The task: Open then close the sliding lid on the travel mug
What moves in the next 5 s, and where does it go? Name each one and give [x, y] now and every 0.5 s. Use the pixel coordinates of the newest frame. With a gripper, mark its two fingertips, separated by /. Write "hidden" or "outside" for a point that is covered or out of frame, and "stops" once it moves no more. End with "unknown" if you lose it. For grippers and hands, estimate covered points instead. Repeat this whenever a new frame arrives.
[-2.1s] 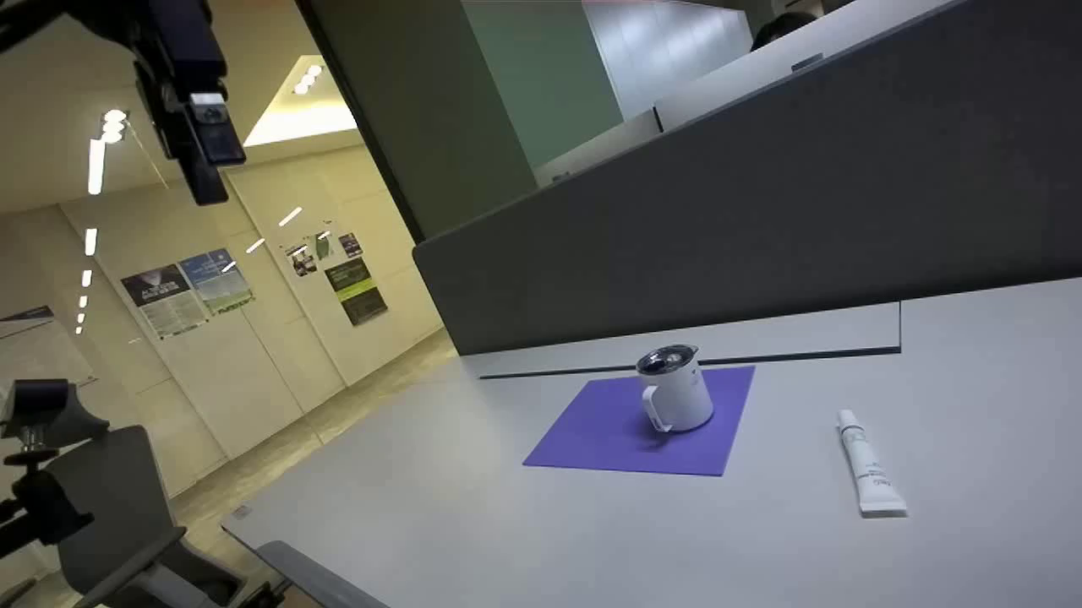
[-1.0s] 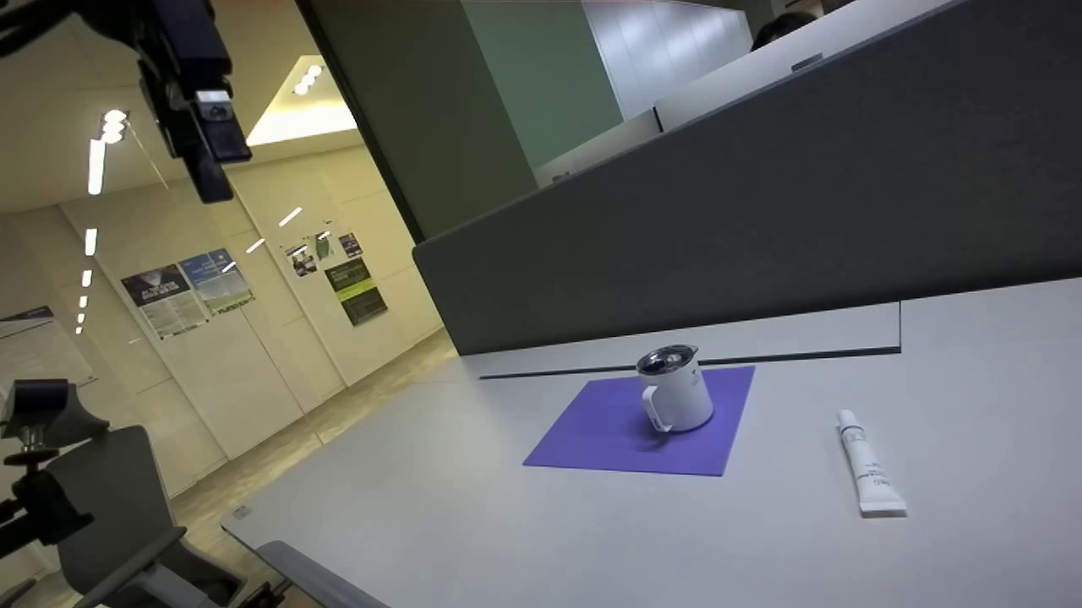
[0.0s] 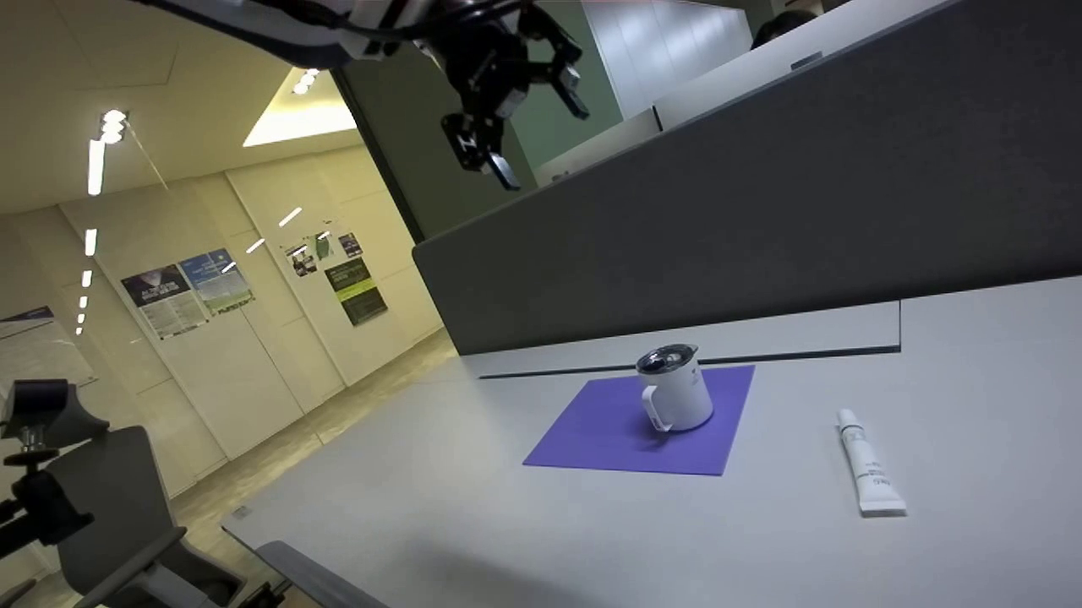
gripper: [582, 117]/[520, 184] [602, 115]/[539, 182] [608, 112]/[545, 181] [705, 92]/[651, 159] [721, 195]/[698, 217] [685, 266]/[685, 266] [675, 276]/[674, 276] [668, 288]/[668, 288] [659, 332]/[659, 332] [652, 356]/[652, 356] [659, 365]/[659, 365]

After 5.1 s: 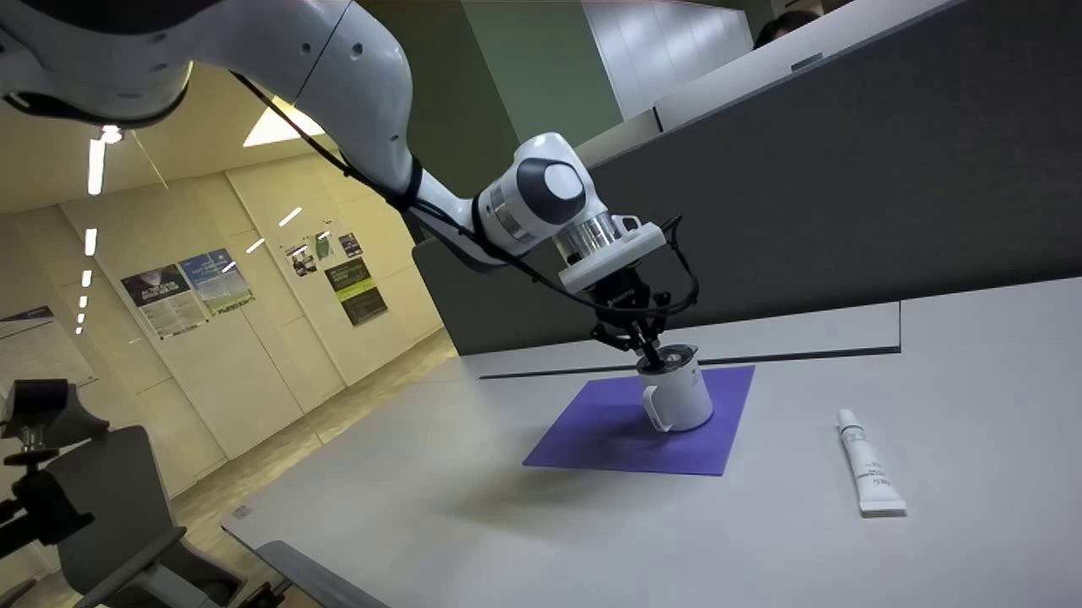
gripper: [659, 365]/[659, 365] [659, 365]/[659, 365] [665, 362]/[664, 362] [668, 358]/[668, 359] [656, 321]/[656, 321] [636, 235]/[636, 236] [614, 173]/[614, 173] [616, 169]/[615, 170] [659, 267]/[659, 267] [671, 335]/[670, 335] [674, 351]/[674, 351]

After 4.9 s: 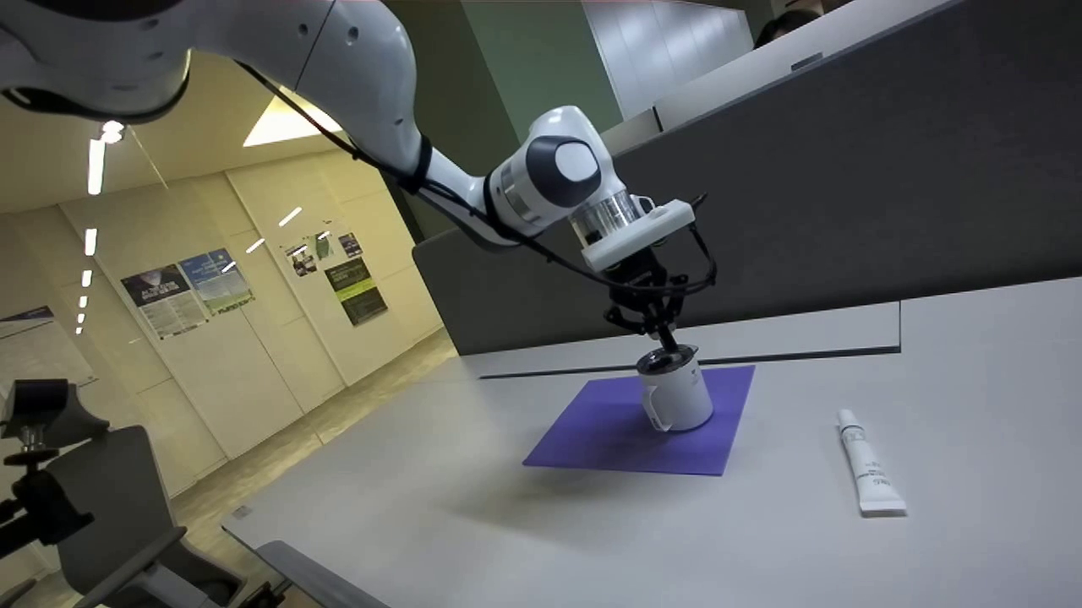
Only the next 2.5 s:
gripper: [674, 350]/[673, 350] [673, 359]/[672, 359] [669, 361]/[668, 361] [665, 362]/[665, 362] [637, 280]/[634, 281] [627, 199]/[596, 217]

